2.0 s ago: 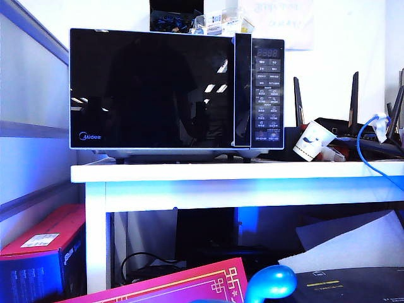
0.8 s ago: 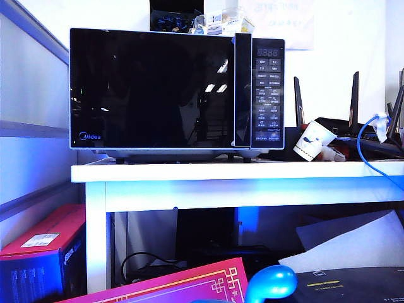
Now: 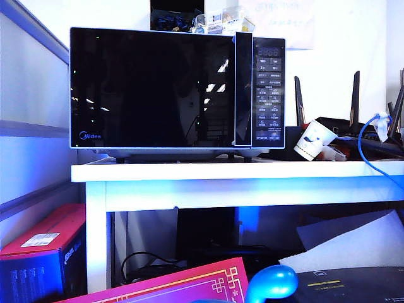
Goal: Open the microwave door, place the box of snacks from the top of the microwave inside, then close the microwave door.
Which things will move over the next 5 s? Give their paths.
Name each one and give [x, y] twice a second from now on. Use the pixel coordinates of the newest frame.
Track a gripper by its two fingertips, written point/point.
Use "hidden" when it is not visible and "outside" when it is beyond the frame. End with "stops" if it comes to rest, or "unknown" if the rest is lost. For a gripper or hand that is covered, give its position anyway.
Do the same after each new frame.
robot's left gripper: outside outside outside outside outside outside outside outside [184, 3]/[184, 3] [202, 13]/[202, 13] [213, 21]/[213, 21]
robot's right gripper: outside outside outside [276, 26]/[277, 26] [255, 27]/[256, 27] [243, 29]/[244, 30] [253, 5]/[254, 5] [250, 25]/[251, 26] [238, 21]/[239, 21] [236, 23]/[237, 23] [233, 23]/[234, 24]

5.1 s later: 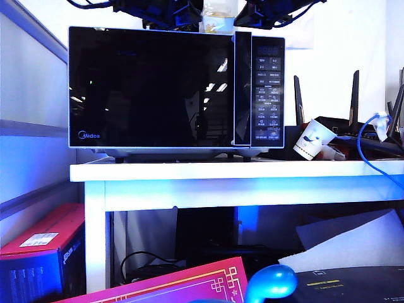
robot's left gripper: [211, 24]/[211, 24] [209, 24]/[209, 24] [214, 24]/[214, 24] [213, 20]/[213, 20] outside outside outside outside outside outside outside
robot's right gripper: [233, 23]/[234, 24] [233, 23]/[234, 24] [231, 22]/[232, 23] [243, 17]/[244, 17] outside outside [233, 22]/[234, 23] [231, 19]/[232, 20] outside outside [248, 26]/[249, 26]

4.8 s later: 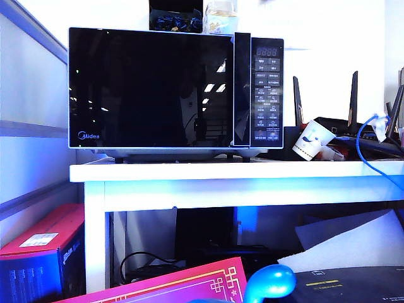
robot's right gripper: outside [240, 37]/[242, 37] [227, 57]/[263, 60] [224, 74]/[254, 76] [231, 72]/[250, 74] [233, 72]/[248, 73] [221, 44]/[257, 50] [245, 6]/[285, 5] [279, 32]/[309, 31] [255, 57]/[280, 62] [239, 41]/[260, 52]

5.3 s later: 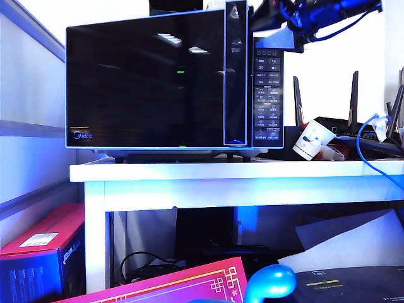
black microwave door: [158, 81] [155, 75] [148, 74] [148, 74] [140, 74] [121, 74] [85, 75] [39, 76] [33, 76] [37, 76] [39, 76]
robot's right gripper: [237, 28]/[255, 44] outside/[241, 22] outside outside outside outside outside outside outside outside outside/[238, 3]

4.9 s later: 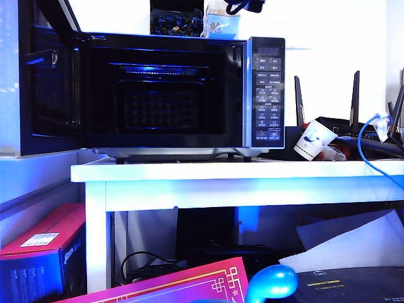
clear plastic snack box: [221, 19] [221, 19] [221, 20] [221, 19] [222, 15] [207, 13] [186, 15] [186, 17] [187, 12] [186, 38] [179, 76]
robot's right gripper: outside/[236, 1] [201, 11]/[236, 18] [199, 27]/[233, 33] [207, 26]/[226, 30] [212, 15]/[232, 18] outside/[220, 0] [180, 7]/[198, 13] [180, 5]/[197, 12] outside [182, 29]/[199, 34] [172, 72]/[189, 74]

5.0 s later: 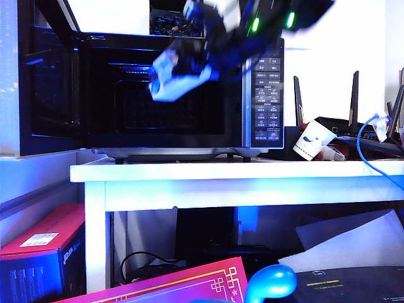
clear plastic snack box: [179, 75] [174, 91] [167, 99] [169, 106] [173, 119] [177, 117] [175, 116] [172, 118] stops
robot's right gripper: [172, 71]/[189, 73] [170, 96]/[187, 97] [158, 103]/[174, 103] [159, 109]/[176, 110] [153, 108]/[182, 108] [162, 109]/[185, 110] [157, 90]/[181, 92] [151, 82]/[182, 86] [181, 69]/[183, 69] [180, 90]/[181, 90] [171, 125]/[172, 126]

